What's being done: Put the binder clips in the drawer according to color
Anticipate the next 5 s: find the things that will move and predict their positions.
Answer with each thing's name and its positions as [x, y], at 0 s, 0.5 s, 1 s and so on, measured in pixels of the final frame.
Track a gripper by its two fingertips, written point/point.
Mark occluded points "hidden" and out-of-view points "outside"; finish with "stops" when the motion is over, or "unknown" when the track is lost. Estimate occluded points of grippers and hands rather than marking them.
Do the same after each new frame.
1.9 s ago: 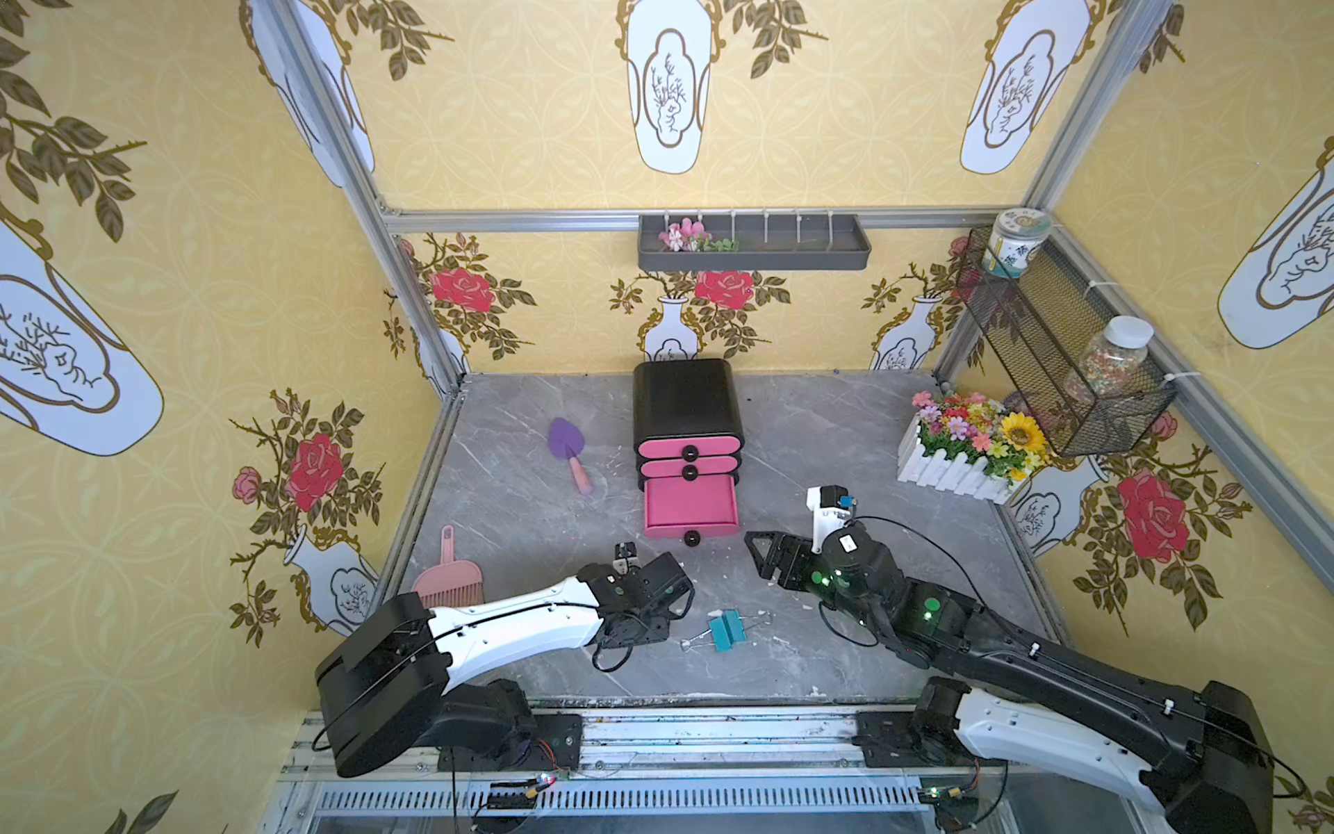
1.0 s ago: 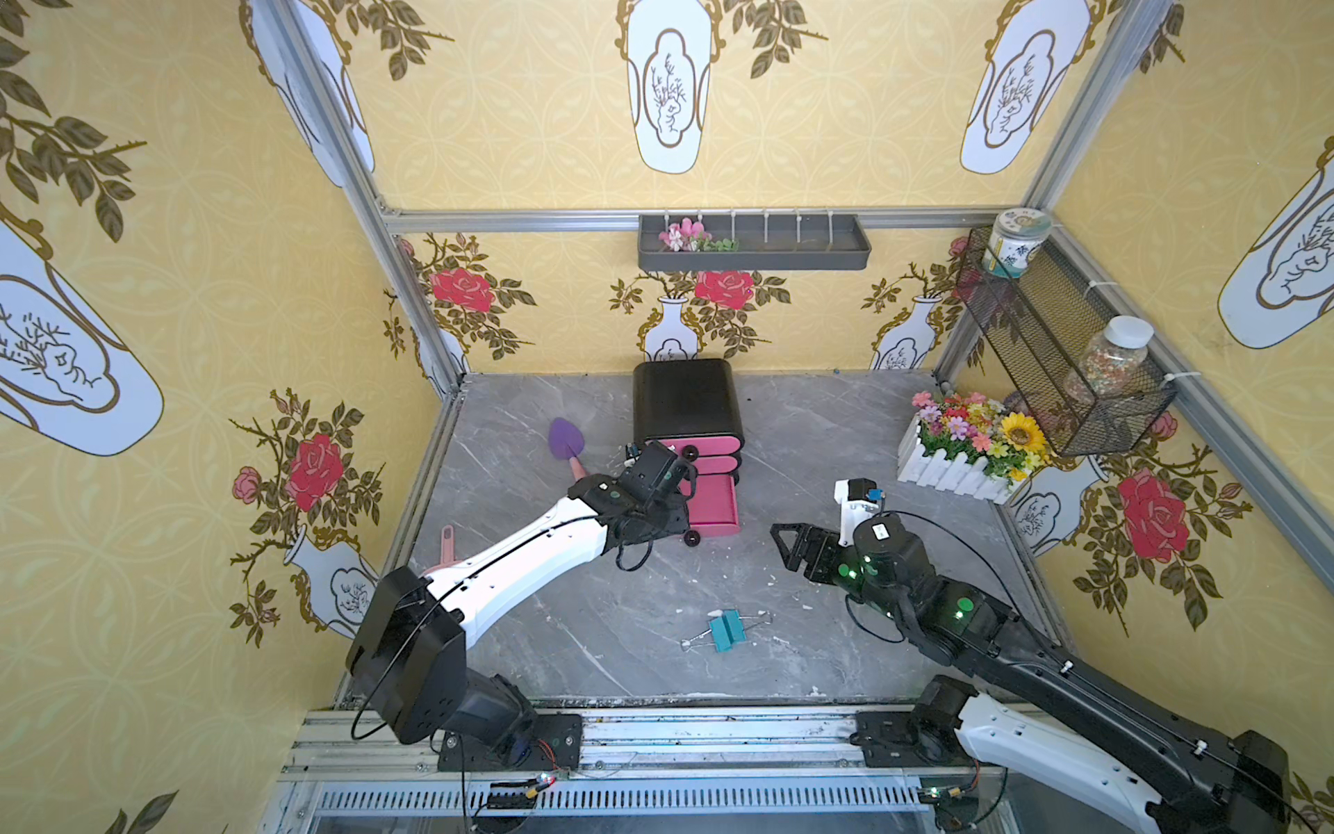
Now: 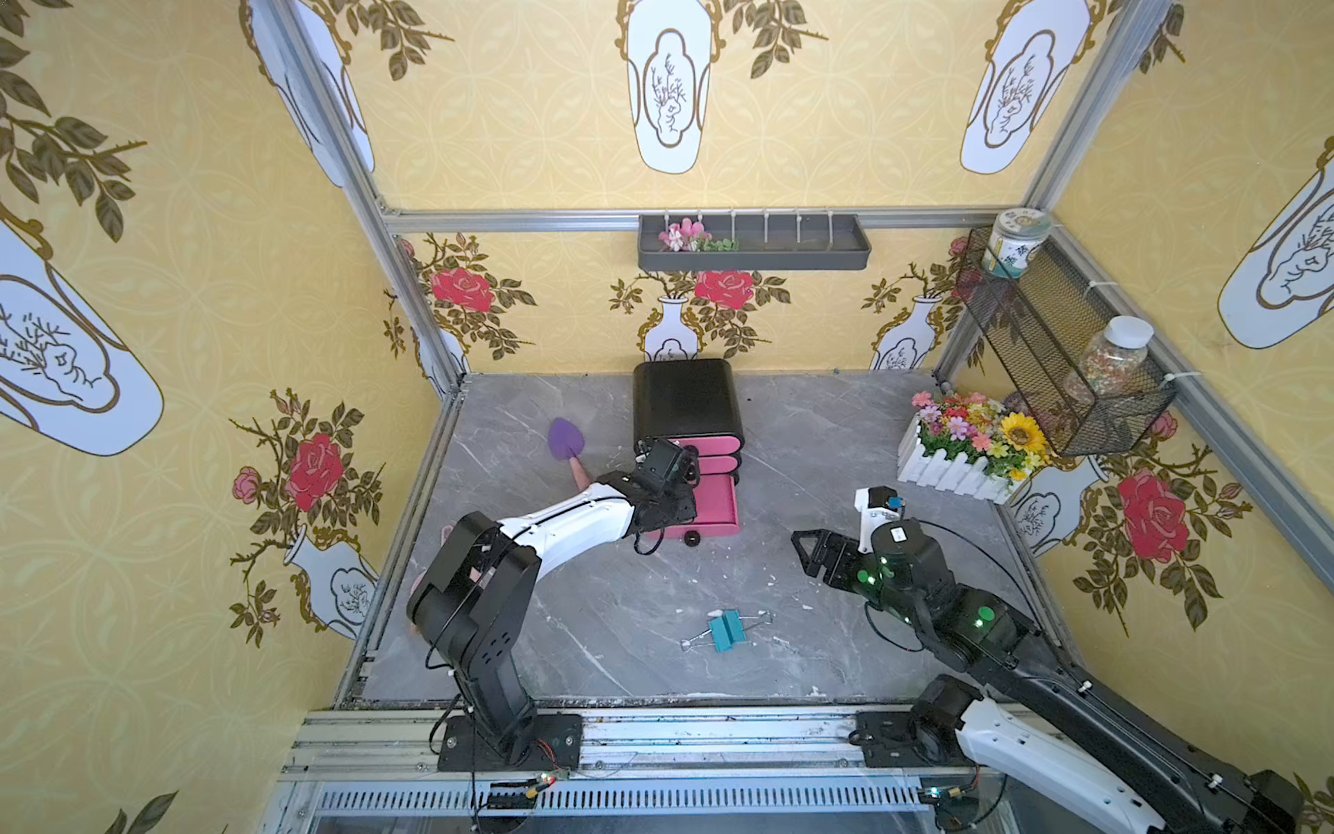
teal binder clip: [717, 632] [717, 632] [717, 632] [717, 632] hidden hidden hidden [682, 603] [682, 603] hidden hidden
robot's left gripper: [666, 510]/[689, 502] [657, 512]/[685, 503] [654, 505]/[685, 494] [630, 564]/[659, 549] [627, 570]/[655, 554] [617, 571]/[645, 554] [601, 576]/[630, 557] [618, 574]/[653, 562] [664, 579]/[706, 585] [676, 585]/[715, 602] [684, 601]/[721, 620]
robot's right gripper: [793, 536]/[831, 548] [796, 538]/[834, 550] [782, 548]/[821, 558] [737, 626]/[770, 616] [728, 661]/[750, 652] [692, 662]/[718, 648] [660, 634]/[689, 618] [694, 617]/[731, 599] [752, 600]/[793, 592] [758, 601]/[800, 593] [764, 597]/[807, 589]

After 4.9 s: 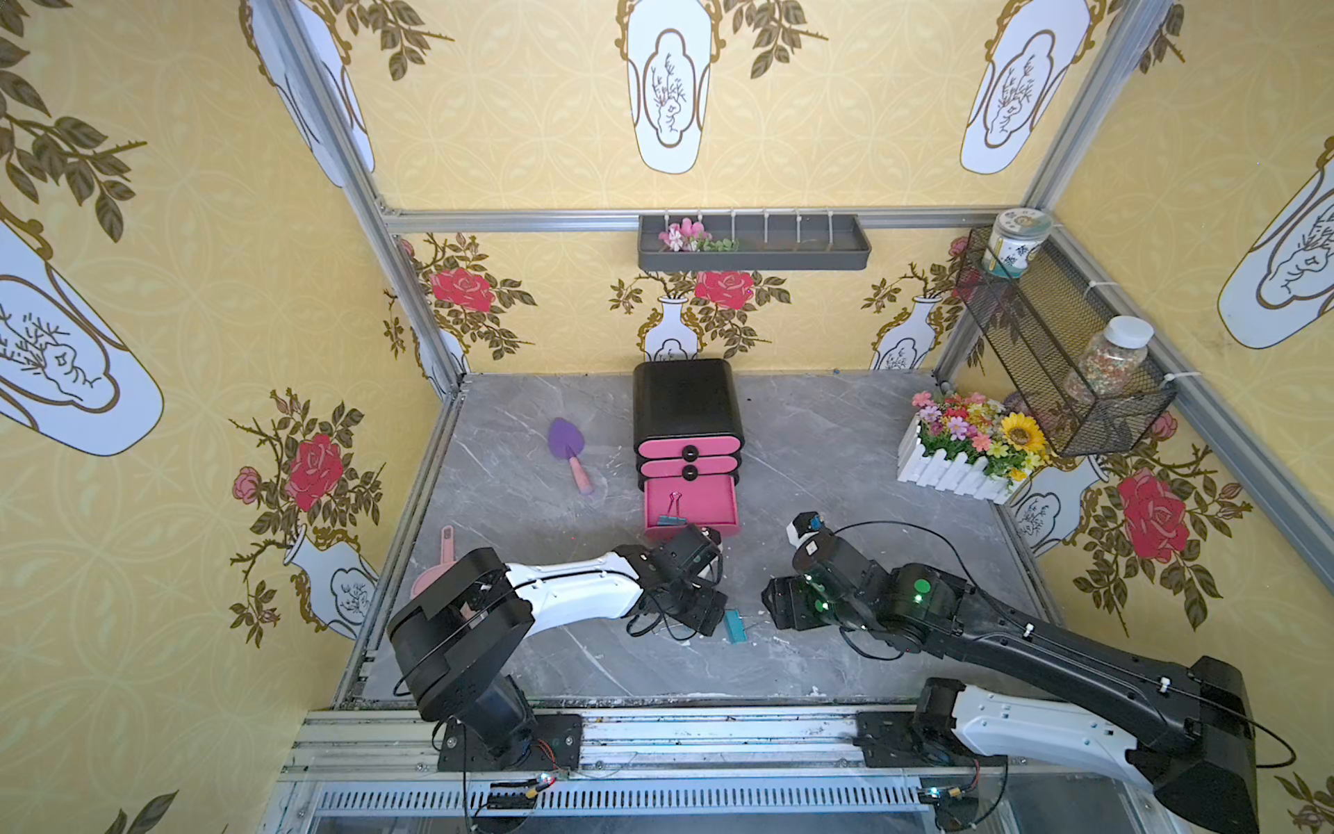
robot's left gripper: [684, 598]/[722, 618] [674, 619]/[715, 636] [661, 620]/[703, 637] [667, 614]/[709, 637] [672, 613]/[711, 641] [682, 618]/[706, 634] [671, 586]/[698, 595] [671, 528]/[698, 525] [666, 514]/[685, 497] [663, 515]/[671, 492] [664, 510]/[667, 482]
robot's right gripper: [764, 597]/[806, 590] [765, 597]/[807, 590] [771, 599]/[813, 593] [770, 598]/[812, 592] [772, 598]/[814, 592] [773, 596]/[815, 590] [774, 595]/[816, 588] [784, 590]/[826, 582] [796, 588]/[839, 580] [795, 594]/[838, 584] [792, 599]/[834, 589]

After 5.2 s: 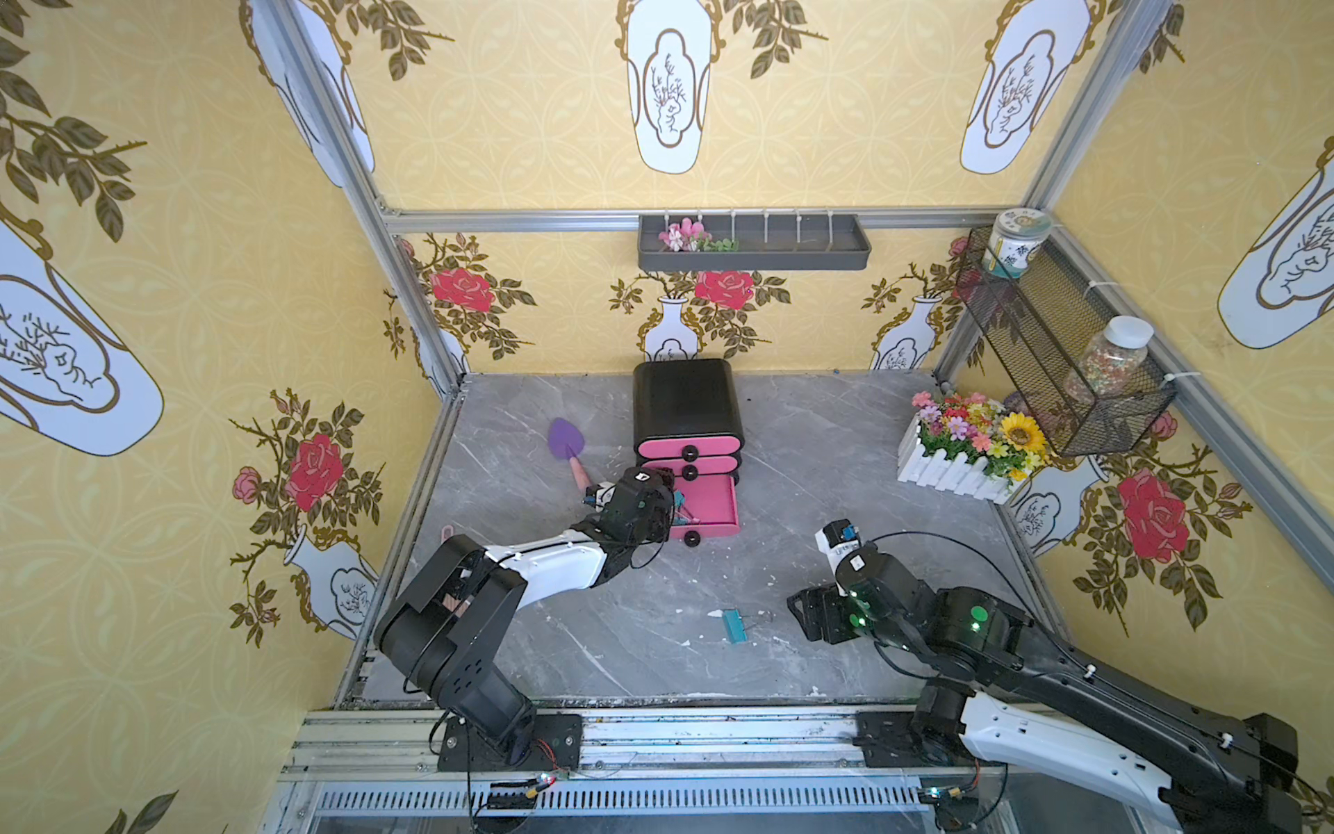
robot's left gripper: [666, 509]/[670, 470] [665, 507]/[675, 468] [642, 553]/[666, 520] [630, 564]/[655, 531] [613, 563]/[639, 530] [615, 565]/[642, 532] stops
robot's right gripper: [789, 603]/[831, 593] [755, 628]/[793, 616] [715, 661]/[750, 647] [666, 614]/[701, 602] [687, 617]/[726, 594] [688, 626]/[720, 596] [683, 617]/[712, 588] [689, 624]/[713, 598] [688, 616]/[706, 596] [689, 554]/[712, 537] [666, 513]/[684, 493]

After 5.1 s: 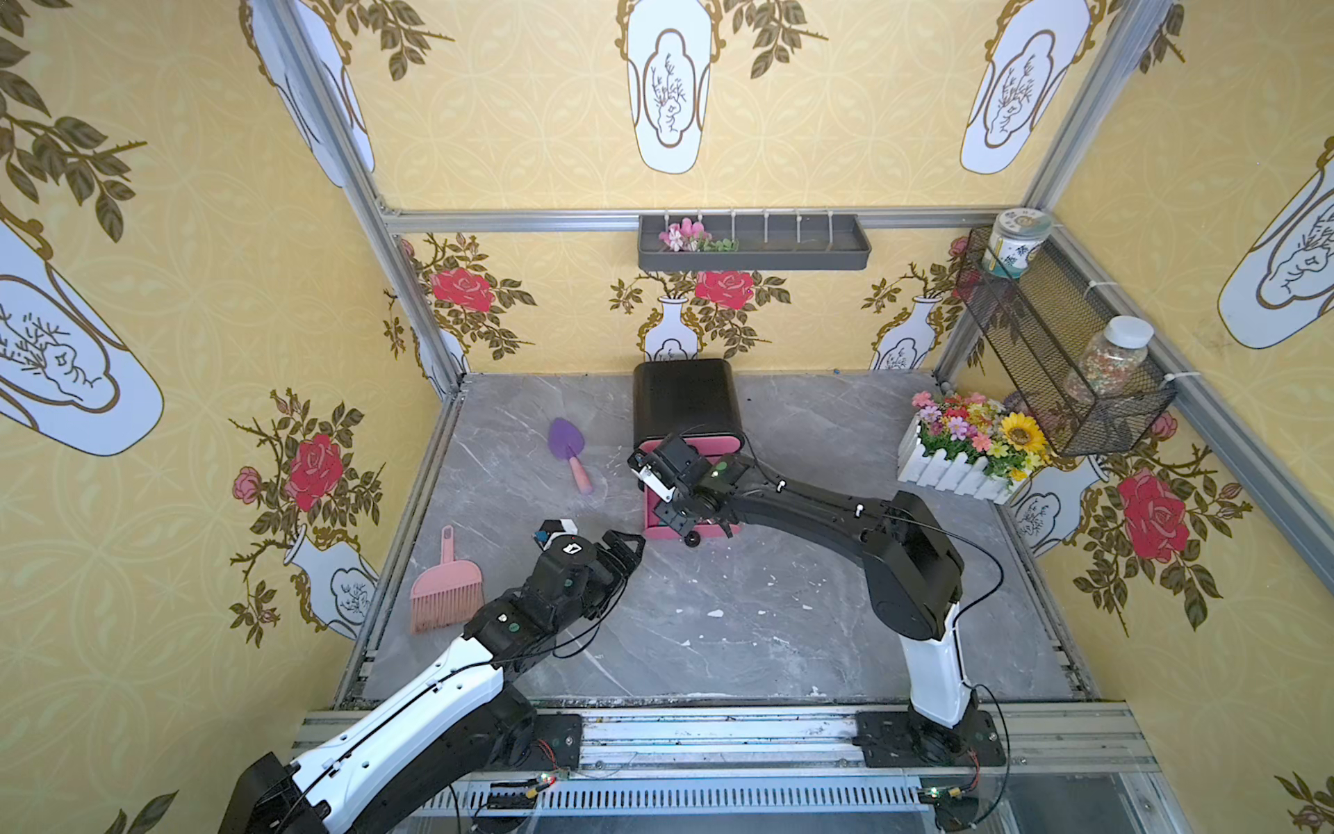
pink drawer with black knob: [690, 505] [690, 504] [694, 500] [694, 500] [694, 500] [694, 500] [694, 500] [698, 494] [700, 480] [700, 472] [700, 468]
robot's right gripper: [667, 513]/[683, 492] [671, 508]/[687, 478] [673, 513]/[695, 481] [698, 518]/[725, 509] [693, 528]/[717, 540] [690, 536]/[711, 547] [690, 530]/[703, 538] [699, 519]/[713, 525] [700, 503]/[713, 509] [697, 481]/[714, 492] [700, 482]/[723, 498]

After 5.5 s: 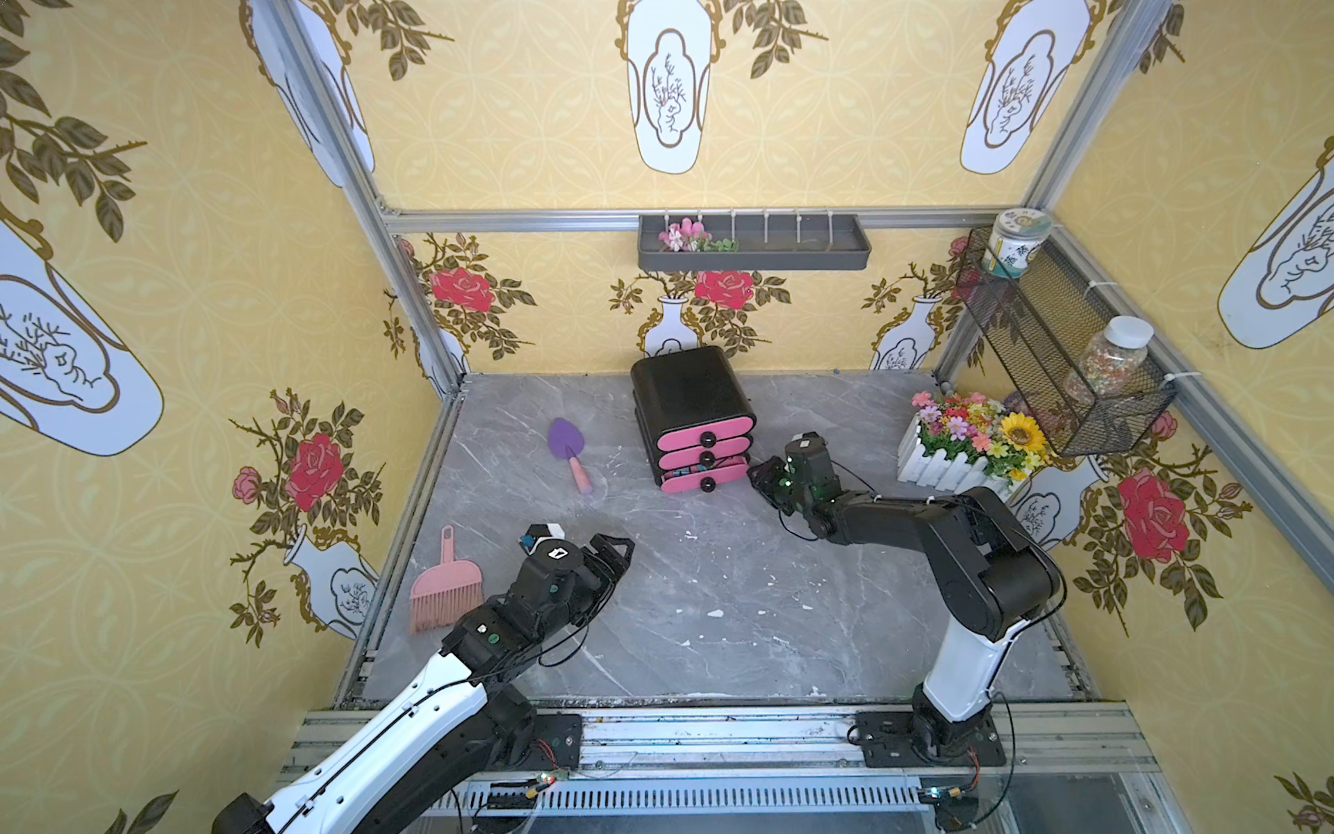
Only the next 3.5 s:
robot's left gripper: [607, 579]/[632, 543] [606, 581]/[632, 545] [602, 583]/[628, 546] [579, 543]/[611, 508] [537, 485]/[590, 465] [470, 550]/[522, 519] [470, 519]/[522, 497] [477, 516]/[528, 496]
robot's right gripper: [748, 470]/[755, 477] [746, 483]/[749, 487] [736, 466]/[738, 470] [731, 485]/[750, 498] [773, 485]/[824, 480] [848, 482]/[907, 484] [874, 516]/[929, 525] [865, 503]/[918, 511]

